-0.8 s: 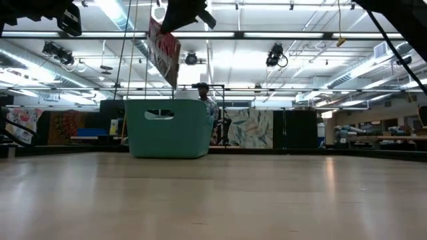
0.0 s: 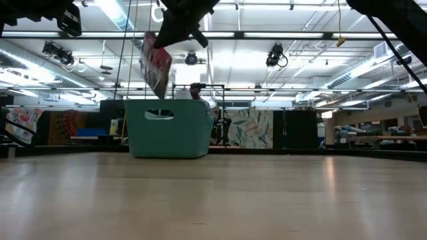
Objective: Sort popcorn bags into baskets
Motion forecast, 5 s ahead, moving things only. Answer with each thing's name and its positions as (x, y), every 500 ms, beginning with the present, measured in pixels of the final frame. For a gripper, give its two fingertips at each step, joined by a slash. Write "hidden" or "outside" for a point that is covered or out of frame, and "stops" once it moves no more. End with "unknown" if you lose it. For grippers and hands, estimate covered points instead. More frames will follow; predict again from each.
red popcorn bag: (156, 64) (158, 83) (160, 103) (162, 122) stops
robot's left gripper: outside outside outside outside outside outside (74, 1)/outside (81, 13)/(80, 12) (77, 23)/(75, 22) (78, 26)/(76, 25) (71, 30)/(70, 29)
robot's right gripper: (156, 47)/(156, 48) (151, 55)/(152, 55) (166, 95)/(166, 96) (181, 106)/(185, 108) (181, 80)/(185, 83) (184, 75)/(188, 76) (208, 68)/(213, 71) (255, 72)/(258, 77) (290, 71)/(291, 77) (310, 64)/(310, 70) (318, 75)/(319, 80)

